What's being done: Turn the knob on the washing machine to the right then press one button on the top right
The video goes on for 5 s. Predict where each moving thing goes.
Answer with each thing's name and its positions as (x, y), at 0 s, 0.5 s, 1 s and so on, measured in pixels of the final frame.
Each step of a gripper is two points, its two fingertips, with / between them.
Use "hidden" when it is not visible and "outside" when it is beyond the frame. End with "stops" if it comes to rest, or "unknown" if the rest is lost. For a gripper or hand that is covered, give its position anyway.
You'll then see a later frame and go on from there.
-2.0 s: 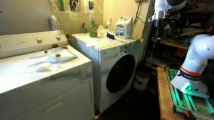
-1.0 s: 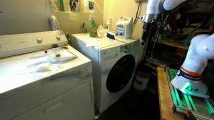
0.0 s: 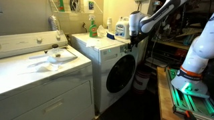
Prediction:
gripper: (136, 47)/(131, 51) (135, 46)/(130, 50) (133, 47)/(128, 50) (130, 48)/(126, 51) (128, 50)/(126, 51) (129, 50)/(126, 51) (129, 51)/(126, 50) (129, 52)/(126, 50) (129, 52)/(127, 49) (130, 51)/(127, 48) (132, 45)/(129, 45)

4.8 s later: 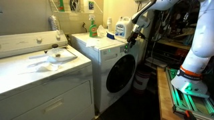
gripper: (131, 48)/(127, 46) (136, 43)/(132, 44) (139, 42)/(135, 44) (139, 42)/(134, 44) (134, 44)/(131, 46) (131, 46)/(131, 46) stops

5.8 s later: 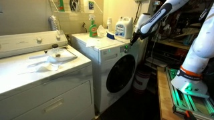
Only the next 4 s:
gripper: (131, 45)/(131, 45) (131, 45)/(131, 45) (131, 45)/(131, 45) (131, 45)/(131, 45) (131, 46)/(131, 46) (131, 46)/(131, 46) (132, 46)/(132, 46) (137, 46)/(137, 46) (139, 37)/(137, 38)

